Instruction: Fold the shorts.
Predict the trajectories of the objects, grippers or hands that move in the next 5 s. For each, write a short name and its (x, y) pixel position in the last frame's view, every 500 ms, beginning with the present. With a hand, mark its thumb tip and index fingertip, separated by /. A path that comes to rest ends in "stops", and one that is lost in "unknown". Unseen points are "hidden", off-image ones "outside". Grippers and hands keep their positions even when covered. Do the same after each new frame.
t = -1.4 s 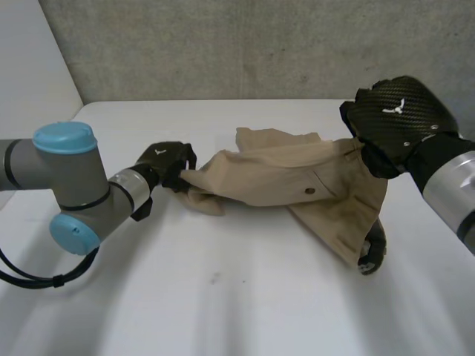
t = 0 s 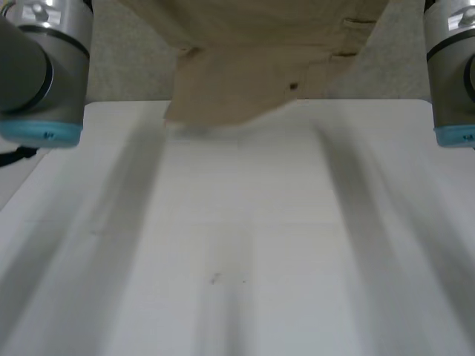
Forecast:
khaki shorts: (252, 44) (251, 109) (249, 174) (249, 200) (239, 190) (254, 201) (270, 236) (264, 211) (266, 213) (272, 209) (278, 204)
left robot hand: outside outside (167, 229)/(179, 188) (164, 220)/(173, 191) (147, 178)/(150, 164) (130, 219)/(135, 207) (149, 232)/(156, 221) (179, 153)/(187, 142) (176, 162)/(182, 148) (187, 158)/(198, 125) (199, 154)/(214, 101)
right robot hand: outside outside (376, 223)/(370, 212) (377, 221)/(371, 210) (381, 209)/(376, 198) (398, 222)/(391, 211) (412, 245)/(404, 237) (388, 187)/(382, 175) (390, 189)/(384, 174) (387, 182)/(379, 148) (384, 174)/(375, 122)

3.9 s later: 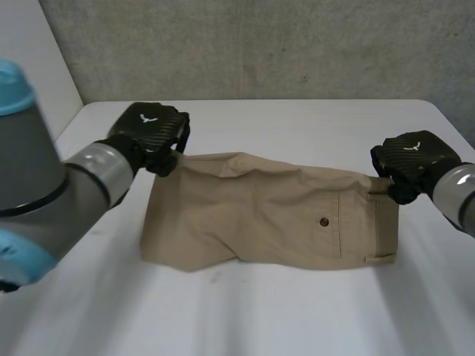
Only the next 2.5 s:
khaki shorts: (264, 214) (271, 209) (277, 205) (287, 202) (313, 206) (339, 210)
left robot hand: (174, 163)/(179, 153) (185, 159)/(195, 129) (196, 155)/(211, 106) (203, 158)/(220, 93) (188, 190)/(202, 122) (173, 222)/(183, 151)
right robot hand: (391, 191)/(384, 179) (388, 183)/(380, 153) (384, 176)/(375, 127) (389, 173)/(380, 114) (429, 187)/(422, 151) (469, 202)/(464, 188)

